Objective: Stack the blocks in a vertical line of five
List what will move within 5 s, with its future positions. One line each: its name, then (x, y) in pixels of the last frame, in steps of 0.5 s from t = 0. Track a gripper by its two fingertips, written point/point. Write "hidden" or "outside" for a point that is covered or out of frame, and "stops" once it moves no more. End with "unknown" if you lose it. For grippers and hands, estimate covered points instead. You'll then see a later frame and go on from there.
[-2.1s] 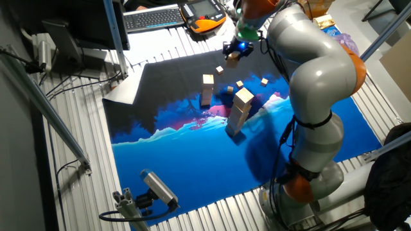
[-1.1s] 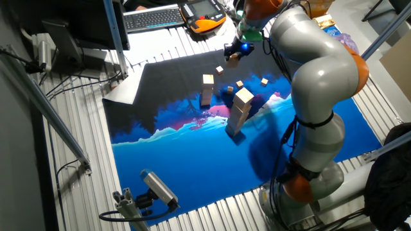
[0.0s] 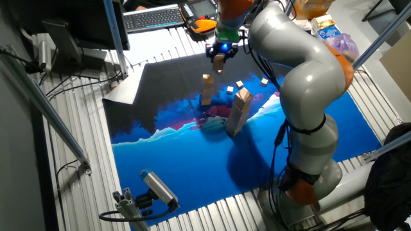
wooden block: (219, 62) (217, 65) (215, 69) (215, 69) (213, 71) (212, 73) (212, 73) (213, 73) (213, 72) (212, 74) (211, 75)
gripper: (213, 60)/(223, 61) (211, 65)/(221, 66) (209, 67)/(219, 68) (209, 67)/(219, 68) (208, 69)/(218, 70) (207, 71)/(217, 72) stops

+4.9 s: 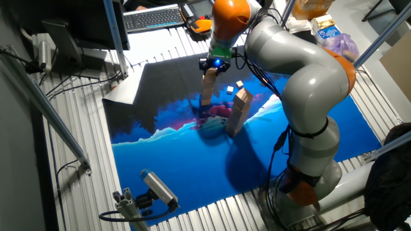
gripper: (205, 73)/(215, 74) (205, 73)/(215, 75) (205, 74)/(215, 75) (205, 74)/(215, 75) (205, 74)/(215, 75) (205, 74)/(215, 75) (203, 73)/(217, 75) (205, 70)/(219, 73) (211, 64)/(226, 65) (222, 60)/(231, 60) (234, 61)/(236, 61)

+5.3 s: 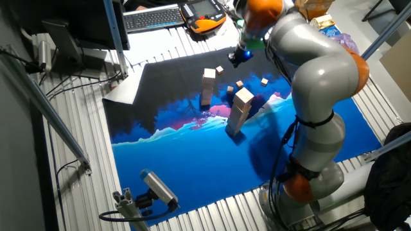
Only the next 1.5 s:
gripper: (234, 66)/(234, 66) (235, 71)/(235, 71) (237, 72)/(237, 72) (237, 74)/(237, 74)

